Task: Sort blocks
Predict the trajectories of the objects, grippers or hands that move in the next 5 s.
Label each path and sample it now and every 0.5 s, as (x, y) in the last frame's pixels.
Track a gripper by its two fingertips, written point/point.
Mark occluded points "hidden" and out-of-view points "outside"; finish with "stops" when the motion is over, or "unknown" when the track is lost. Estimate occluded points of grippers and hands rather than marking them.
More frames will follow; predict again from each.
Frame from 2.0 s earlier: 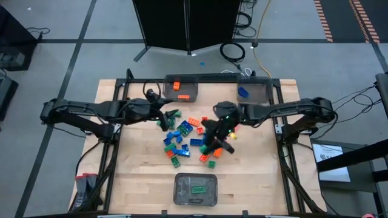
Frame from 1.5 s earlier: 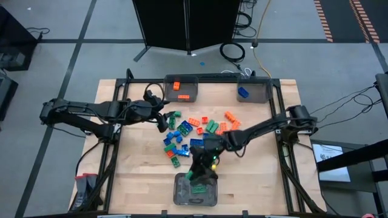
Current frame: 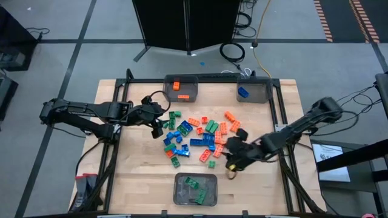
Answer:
small green square brick: (212, 164) (212, 164) (212, 164) (212, 164) (212, 163) (211, 163) (210, 164) (206, 169) (201, 173) (198, 182) (203, 186)
robot's right gripper: (221, 154)/(224, 146) (215, 165)/(216, 157) (213, 167)/(216, 154) (211, 169)/(212, 156) (210, 167)/(211, 157) (212, 169)/(212, 161) (211, 165)/(211, 160) (210, 163)/(210, 158) (202, 163)/(202, 157) (199, 191)/(198, 185) (202, 191)/(200, 179)

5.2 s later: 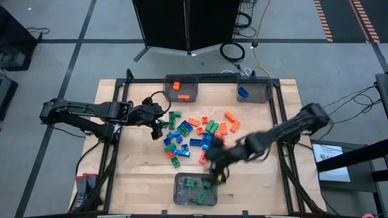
small orange square brick: (223, 143) hidden hidden hidden (222, 142) (221, 142) (221, 141) (220, 141) (218, 140) (217, 138) (216, 134)
robot's right gripper: (205, 166)/(206, 155) (224, 145)/(224, 135) (221, 145)/(222, 137) (223, 146)/(225, 138) (222, 142)/(223, 140) (222, 144)/(222, 141) (227, 145)/(227, 135) (226, 142)/(226, 132) (223, 142)/(223, 133) (224, 140)/(224, 136) (221, 134)/(222, 129)

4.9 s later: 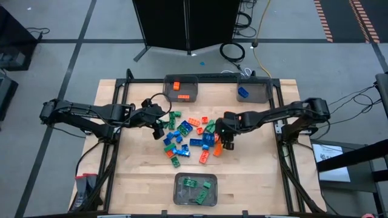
small orange square brick: (216, 137) (202, 101) (192, 79) (191, 81) (191, 88) (191, 94) stops
orange rectangular brick: hidden (230, 116) (230, 116) (230, 116) (230, 116) (230, 116) hidden hidden hidden hidden (202, 80)
robot's right gripper: (222, 136)/(223, 131) (197, 103)/(199, 99) (190, 79)/(192, 76) (189, 87)/(190, 84) (188, 90)/(192, 84) (205, 88)/(207, 80) (231, 103)/(235, 97) (229, 114)/(233, 109) (227, 120)/(231, 114) (226, 116)/(227, 114) (199, 83)/(200, 81)

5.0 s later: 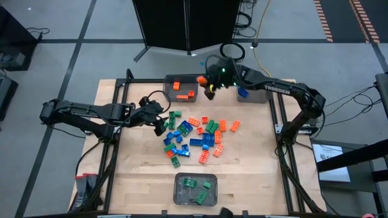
orange rectangular brick: (202, 80) (191, 77) (186, 73) (187, 79) (189, 80) (190, 79) (184, 90) (182, 90) stops
robot's left gripper: (163, 109)/(168, 117) (163, 108)/(168, 117) (163, 108)/(168, 116) (163, 108)/(168, 116) (163, 108)/(168, 116) (163, 108)/(168, 116) (163, 108)/(168, 116) (163, 109)/(169, 117) (167, 117)/(169, 126) (166, 116)/(165, 124) (164, 116)/(162, 124)
robot's right gripper: (199, 83)/(200, 81) (186, 78)/(187, 77) (183, 77)/(185, 76) (185, 80)/(187, 78) (187, 79)/(189, 77) (189, 79)/(191, 77) (188, 80)/(191, 77) (200, 88)/(202, 84) (227, 79)/(229, 73) (235, 84)/(237, 78) (235, 84)/(237, 78)

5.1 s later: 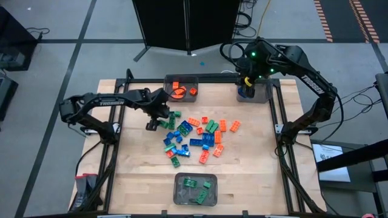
green rectangular brick: (162, 124) (162, 124) (165, 118) (168, 112) (173, 107) (179, 102) (184, 97) (187, 99) (189, 100) stops
robot's left gripper: (164, 116)/(162, 124) (163, 120)/(160, 128) (162, 123)/(161, 128) (166, 114)/(166, 118) (169, 89)/(171, 94) (175, 91)/(177, 96) (185, 97)/(186, 103) (189, 100)/(190, 105) stops
robot's right gripper: (235, 84)/(237, 78) (235, 84)/(236, 77) (234, 83)/(235, 76) (225, 84)/(225, 77) (211, 93)/(208, 87) (198, 98)/(197, 91) (191, 102)/(190, 88) (191, 103)/(190, 88) (191, 105)/(189, 91) stops

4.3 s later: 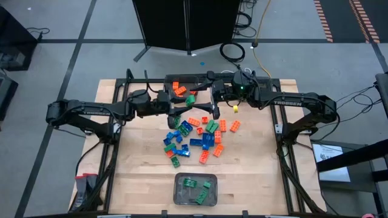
green rectangular brick: (190, 101) (191, 100) (191, 100) (191, 100) (197, 111) (203, 127) (202, 149) (198, 170) (196, 184) (203, 194) (206, 198)
robot's left gripper: (191, 100)/(191, 106) (192, 100)/(193, 105) (192, 100)/(193, 105) (192, 100)/(193, 106) (190, 103)/(192, 113) (172, 104)/(173, 115) (154, 114)/(154, 124) (154, 126)/(153, 137) (153, 129)/(152, 140) (153, 129)/(153, 140) (161, 113)/(167, 120)
robot's right gripper: (191, 105)/(189, 91) (191, 107)/(189, 93) (191, 103)/(190, 96) (191, 103)/(190, 97) (192, 98)/(191, 92) (208, 126)/(207, 120) (211, 148)/(211, 142) (199, 171)/(199, 167) (192, 187)/(192, 182) (196, 192)/(197, 180) (202, 156)/(204, 142)

